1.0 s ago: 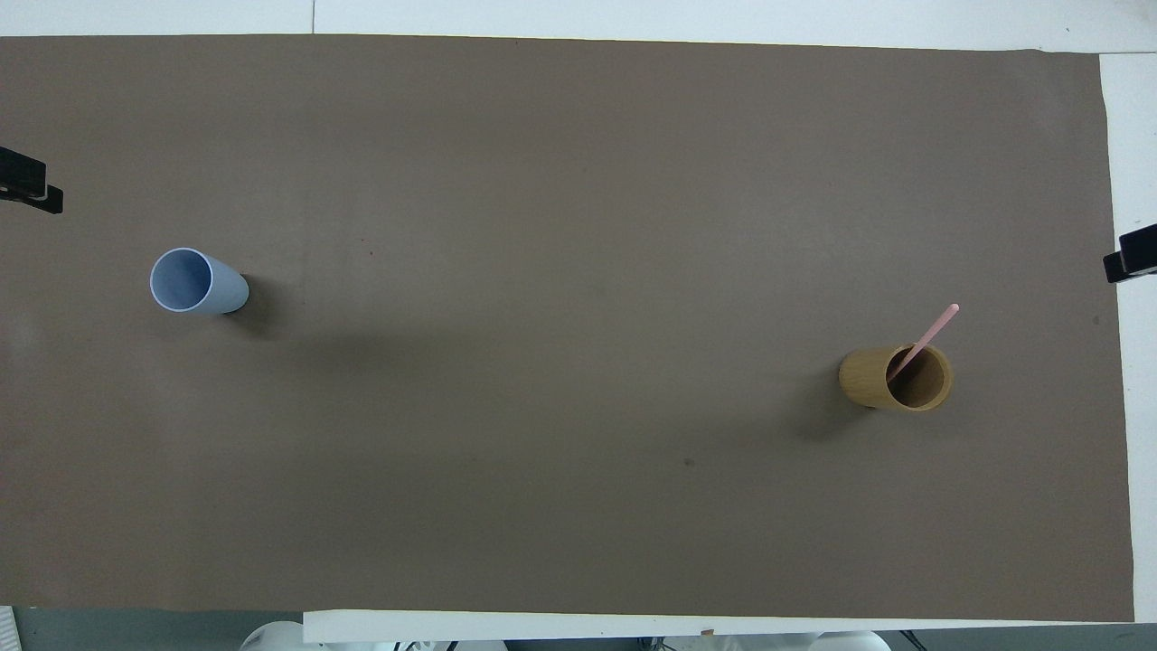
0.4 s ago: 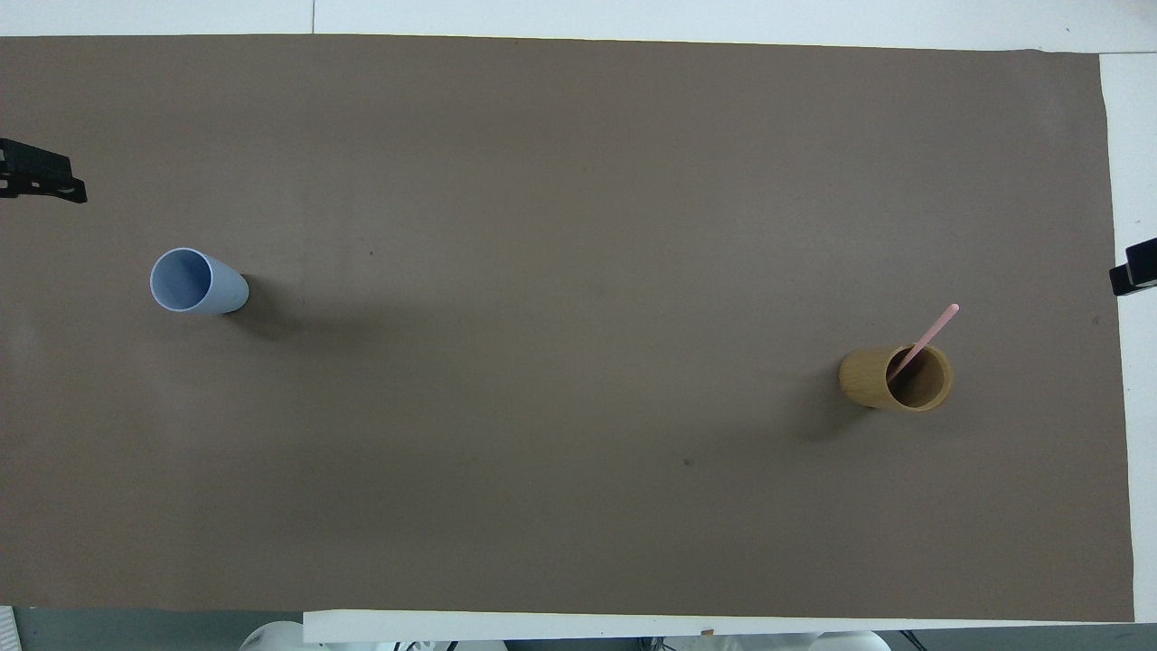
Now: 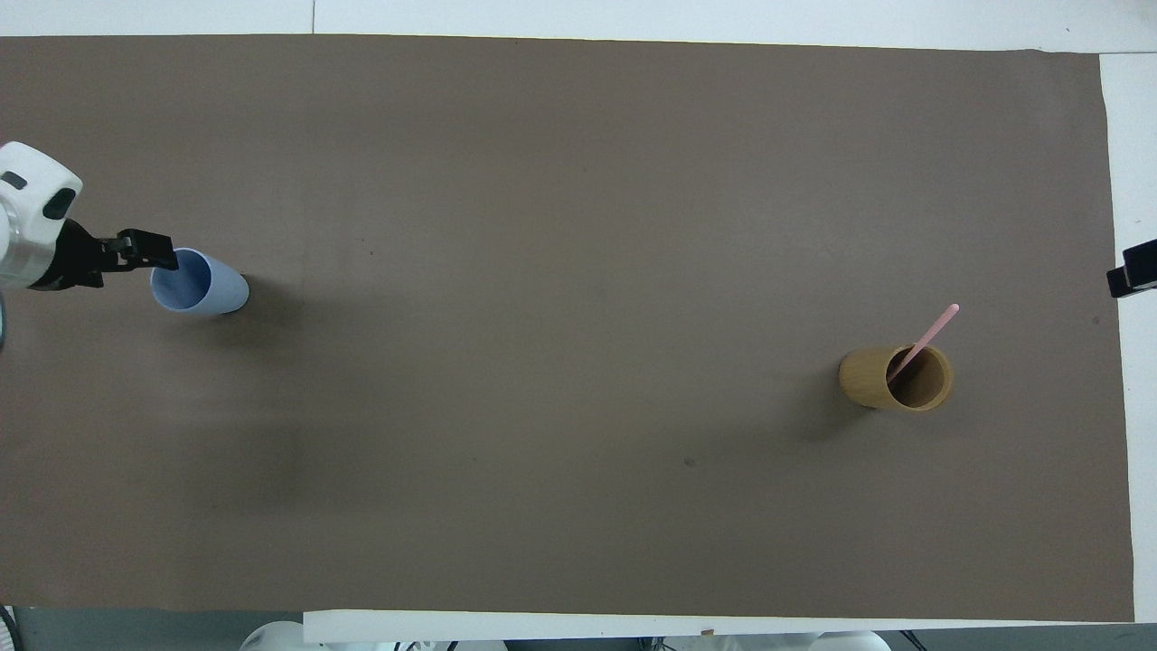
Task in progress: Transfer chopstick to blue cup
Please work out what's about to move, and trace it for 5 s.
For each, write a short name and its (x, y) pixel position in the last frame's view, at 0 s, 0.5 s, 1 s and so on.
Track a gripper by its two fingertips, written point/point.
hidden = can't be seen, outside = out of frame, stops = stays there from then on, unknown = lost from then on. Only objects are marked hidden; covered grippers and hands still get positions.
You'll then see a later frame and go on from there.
blue cup: (199, 282) (199, 282) (223, 279) (394, 292) (455, 319) stops
robot's left gripper: (164, 261)/(93, 278) (184, 293)/(126, 309) (188, 288)/(185, 289) (417, 318)/(414, 319) (446, 298)/(392, 318) (208, 240)/(124, 268) (60, 252)/outside stops
robot's right gripper: outside/(1119, 284) outside/(1118, 285) outside/(1118, 286) outside/(1118, 286) outside/(1118, 286) outside/(1109, 311) (1111, 284)/(1020, 299) (988, 294)/(914, 309) (966, 315)/(903, 332) (947, 323)/(909, 333) (941, 327)/(920, 332)

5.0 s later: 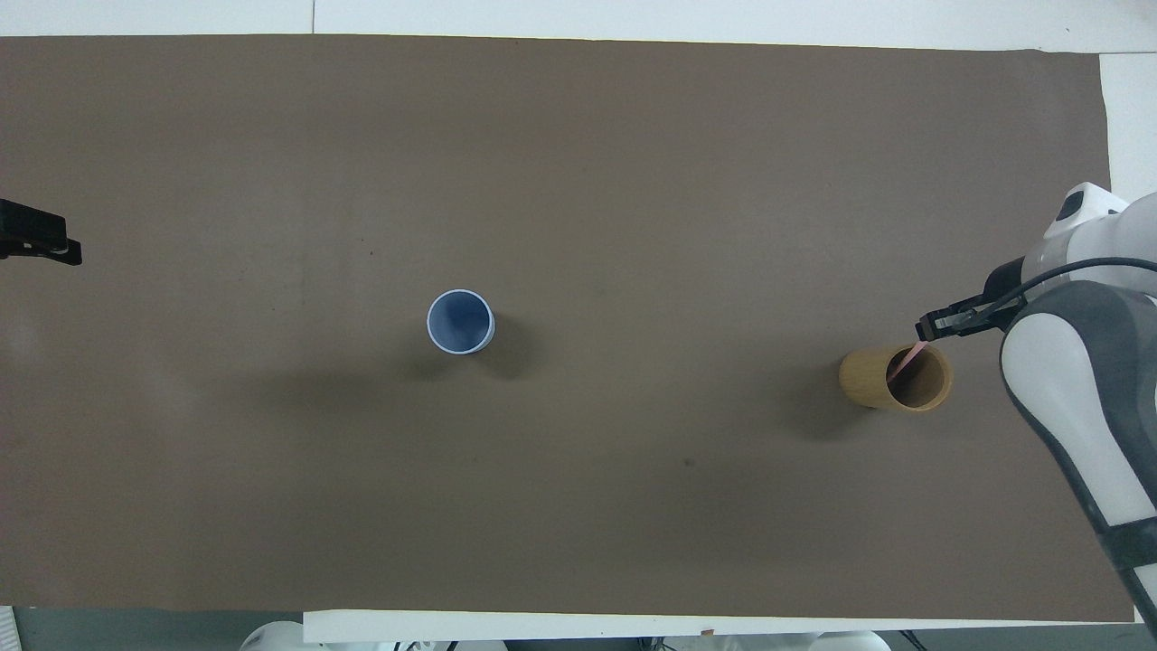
pink chopstick: (917, 349) (924, 351) (980, 349) (889, 292) (603, 270) (493, 274) (490, 301) (487, 309) stops
robot's right gripper: (941, 327)/(919, 332) (936, 330)/(930, 332) (1018, 309)/(1010, 312) (945, 256)/(935, 260) (608, 245)/(597, 243) (522, 236)/(513, 235) (517, 280)/(508, 279) (531, 287)/(498, 283) (694, 183)/(600, 175) (1089, 191)/(978, 190) outside/(1092, 298)

